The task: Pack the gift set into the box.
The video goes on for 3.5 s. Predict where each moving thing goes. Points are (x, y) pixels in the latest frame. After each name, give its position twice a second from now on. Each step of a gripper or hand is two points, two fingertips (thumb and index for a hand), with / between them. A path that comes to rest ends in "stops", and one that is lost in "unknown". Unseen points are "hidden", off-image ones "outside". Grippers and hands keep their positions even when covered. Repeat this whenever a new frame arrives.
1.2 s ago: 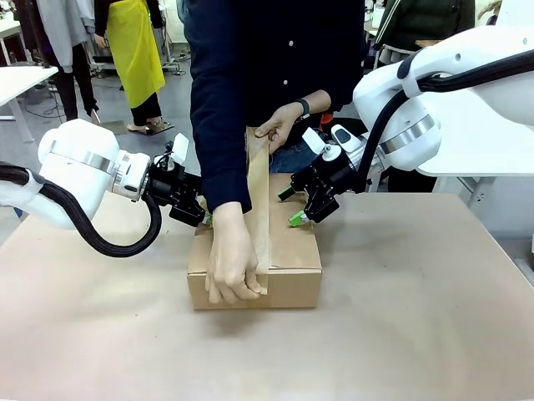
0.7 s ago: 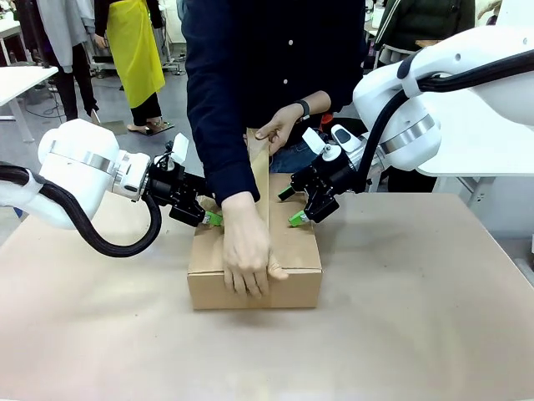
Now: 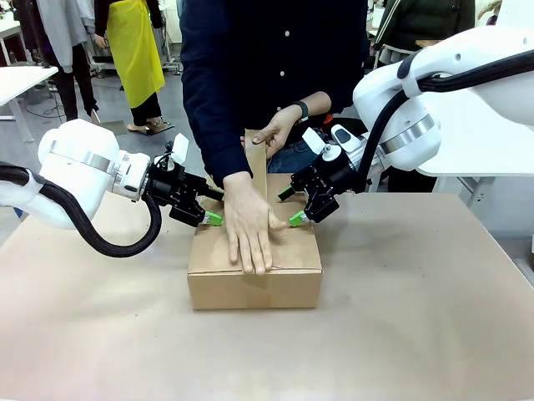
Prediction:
brown packing tape strip: (256, 217) (255, 218) (256, 224) (256, 228) stops
hand on the left: (286, 225)/(269, 268) (279, 190)/(265, 231) (279, 164)/(264, 203) (268, 166)/(256, 198) (255, 175)/(247, 199) outside outside outside
hand on the right: (253, 141)/(250, 148) (251, 140)/(255, 152) (256, 153)/(259, 166) (265, 161)/(268, 174) (276, 168)/(279, 181) (286, 176)/(290, 189) (295, 185)/(301, 198) (304, 193)/(312, 206)
robot's left gripper: (221, 222)/(223, 198) (221, 222)/(223, 198) (221, 222)/(223, 198) (221, 222)/(223, 198) (221, 222)/(223, 198) (221, 222)/(223, 198) (213, 208)/(218, 184) (104, 158)/(112, 134)
robot's right gripper: (281, 199)/(290, 222) (281, 199)/(290, 222) (281, 199)/(290, 222) (281, 199)/(290, 222) (281, 199)/(290, 222) (281, 199)/(290, 222) (281, 189)/(292, 211) (373, 140)/(377, 167)

